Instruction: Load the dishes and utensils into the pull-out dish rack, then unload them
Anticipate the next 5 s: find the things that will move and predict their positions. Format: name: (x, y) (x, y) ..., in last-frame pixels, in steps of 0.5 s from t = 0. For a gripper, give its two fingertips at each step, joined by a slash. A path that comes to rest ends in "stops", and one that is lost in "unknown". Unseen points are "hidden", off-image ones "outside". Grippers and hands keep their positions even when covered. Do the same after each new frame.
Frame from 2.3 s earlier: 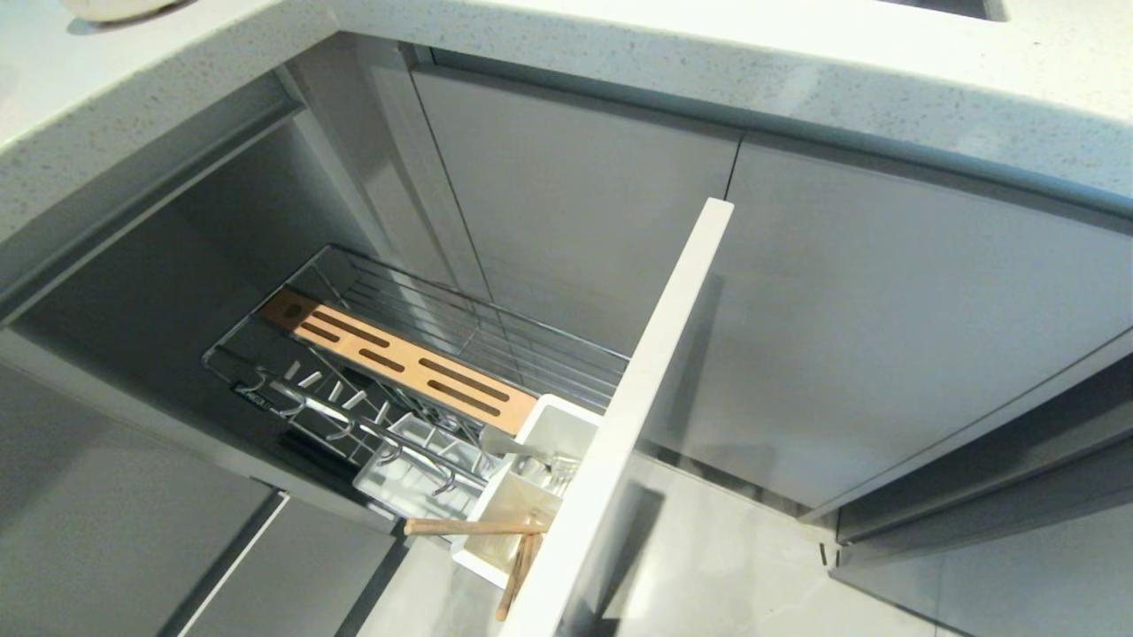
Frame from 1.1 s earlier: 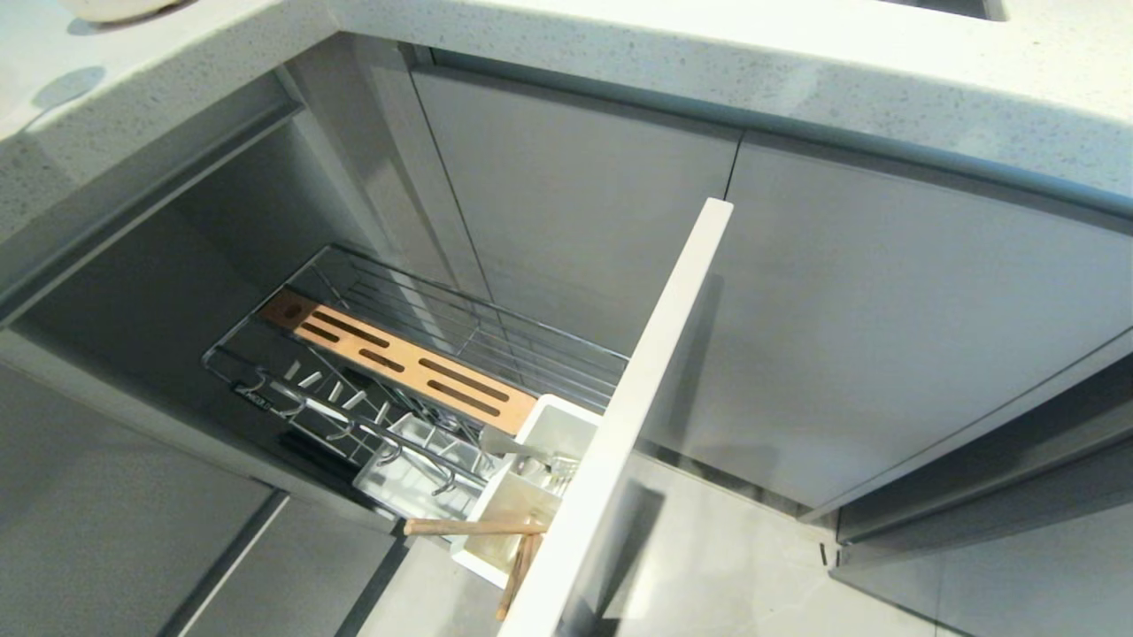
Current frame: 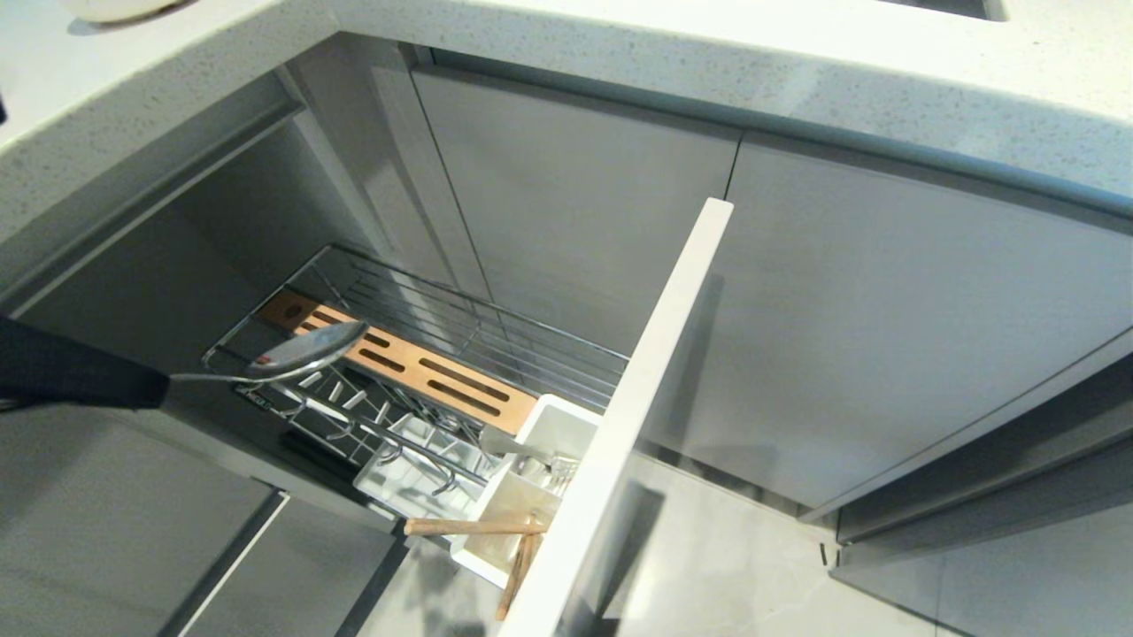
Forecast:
metal spoon: (253, 363) (346, 400) (439, 437) (499, 462) (520, 473) (535, 471) (545, 476) (549, 481) (553, 485) stops
robot's left gripper: (163, 396)/(163, 395) (274, 445)/(276, 444) (402, 454)/(405, 453) (473, 470)/(476, 470) (497, 484)/(501, 484) (519, 475)/(522, 475) (537, 474)/(539, 474) (546, 481)/(549, 480) (550, 487)/(553, 487) stops

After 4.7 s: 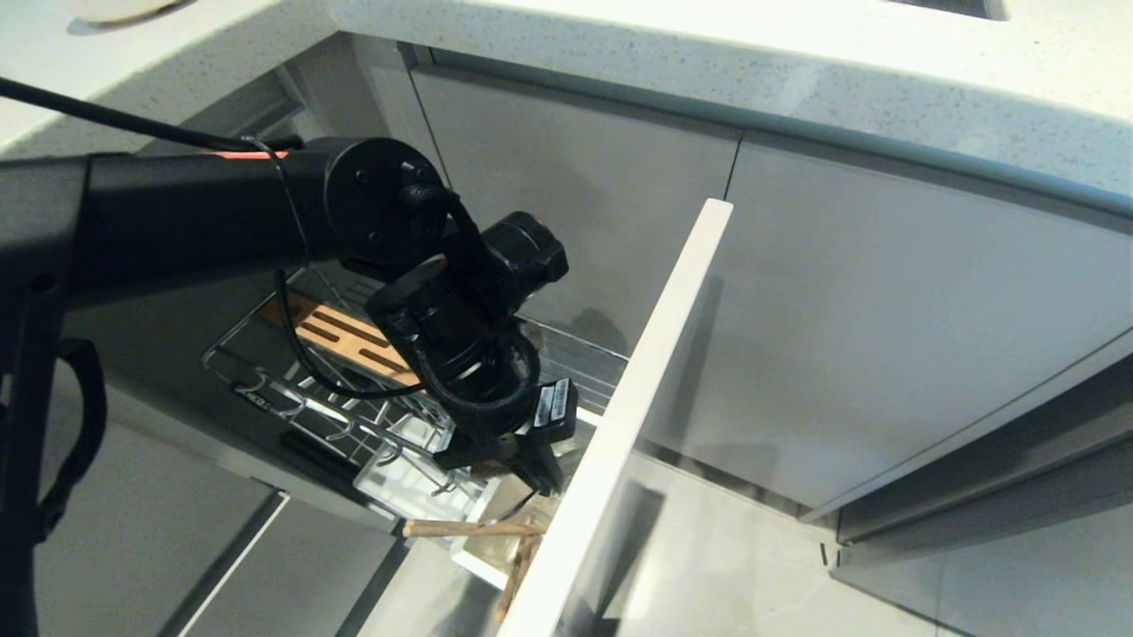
metal spoon: (556, 488) (554, 487) (538, 478) (535, 471) stops
robot's left gripper: (557, 489)/(559, 488) (556, 487)/(559, 487) (523, 484)/(583, 470) (489, 460)/(582, 433) (451, 396)/(520, 362) (381, 282)/(383, 281) (143, 72)/(143, 68) outside outside outside outside

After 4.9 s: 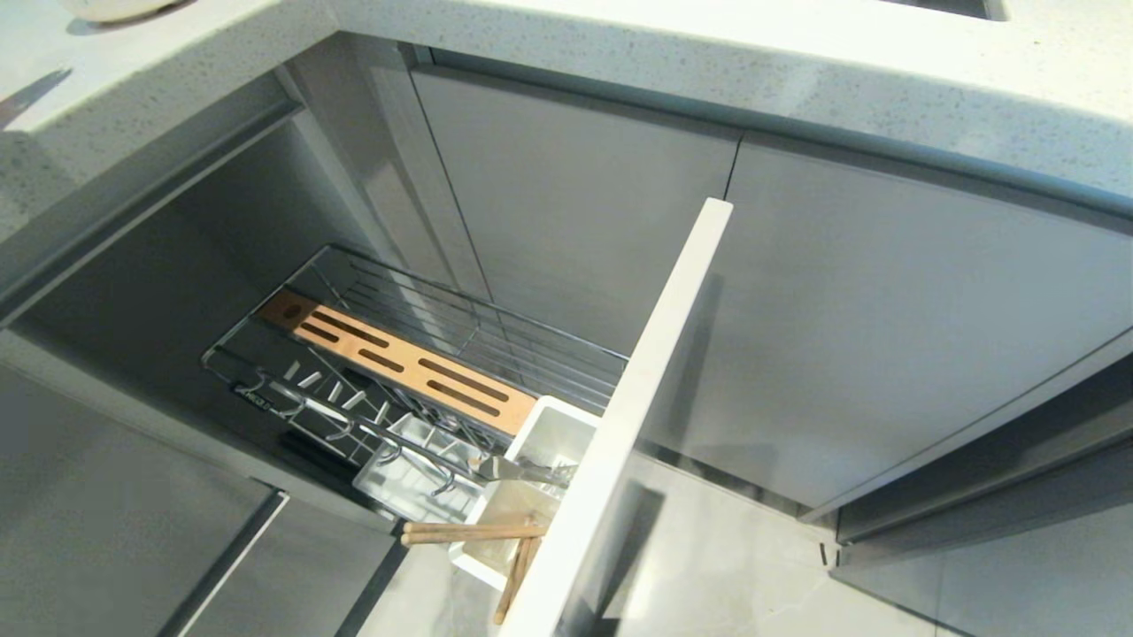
white bowl: (124, 4) (124, 4) (124, 4) (124, 4) (124, 4) (124, 4) (124, 4) (121, 4) (117, 4) (87, 4) (83, 4)

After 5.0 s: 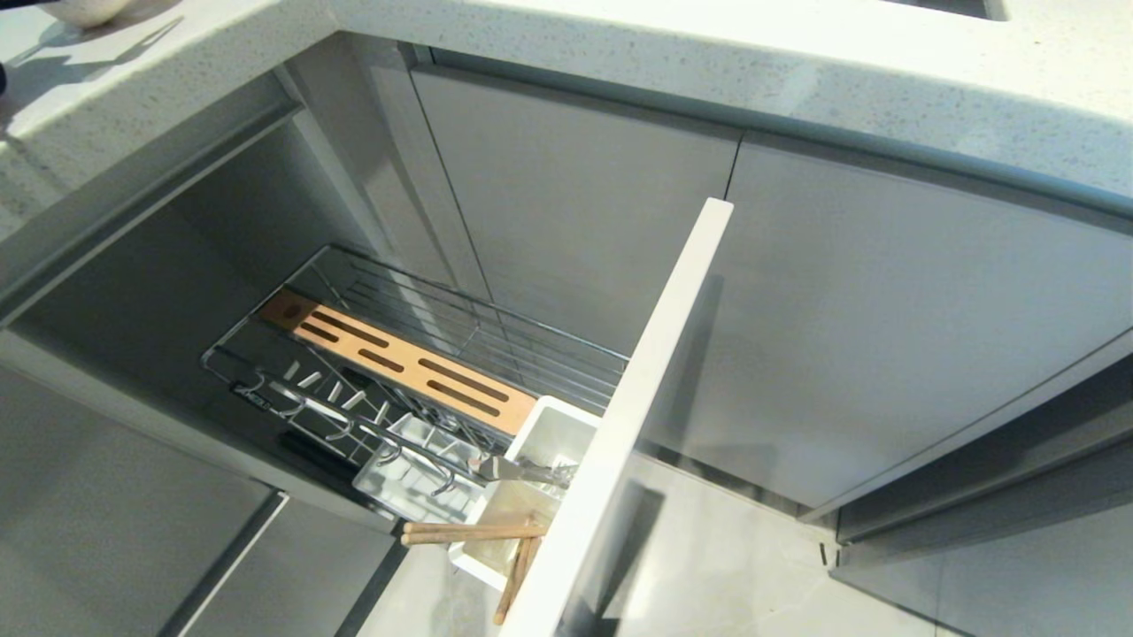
white bowl: (83, 4) (79, 5) hidden hidden hidden (198, 50) (265, 114) (357, 200) (414, 246) (462, 283) (484, 294)
robot's left gripper: outside outside outside outside outside outside outside (367, 148)/(367, 145) (405, 177)/(406, 175) (452, 223)/(452, 221) (473, 240)/(473, 238)

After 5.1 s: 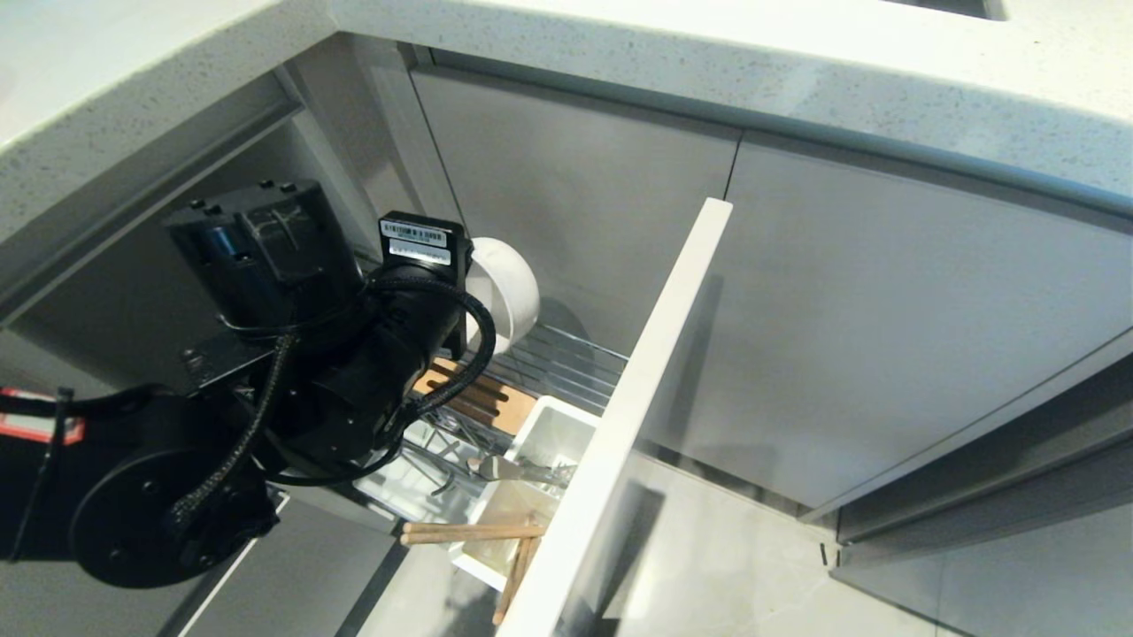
white bowl: (487, 296) (489, 310) (492, 322) (497, 323) (492, 311) (498, 318) (504, 325) (505, 326) (495, 318) (484, 310) (485, 313)
robot's left gripper: (474, 242)/(474, 240) (475, 257)/(475, 255) (479, 276)/(479, 274) (481, 278)/(481, 276) (466, 257)/(466, 255) (461, 263)/(461, 261) (472, 282)/(471, 281) (472, 285)/(471, 283) (450, 256)/(449, 255) (440, 247)/(439, 246) (458, 274)/(458, 272)

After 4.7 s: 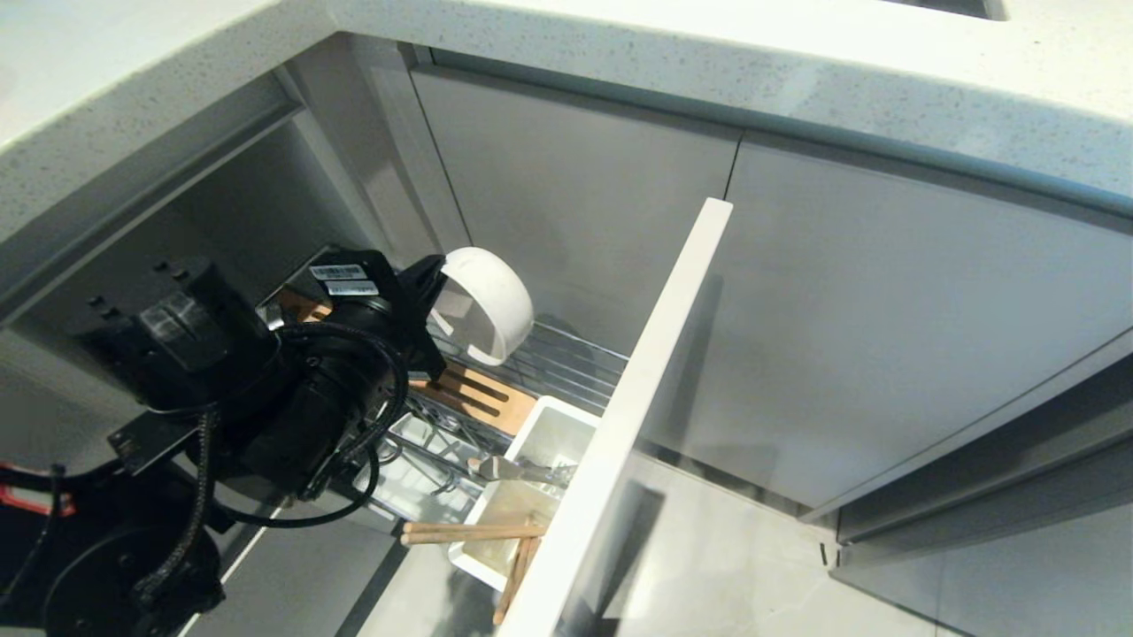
white bowl: (480, 306) (490, 319) (499, 333) (505, 341) stops
robot's left gripper: (448, 260)/(447, 259) (465, 283)/(464, 282) (477, 302)/(477, 301) (486, 321)/(480, 298) (477, 342)/(462, 272) (425, 363)/(418, 271) (290, 155)/(290, 153) outside outside outside outside

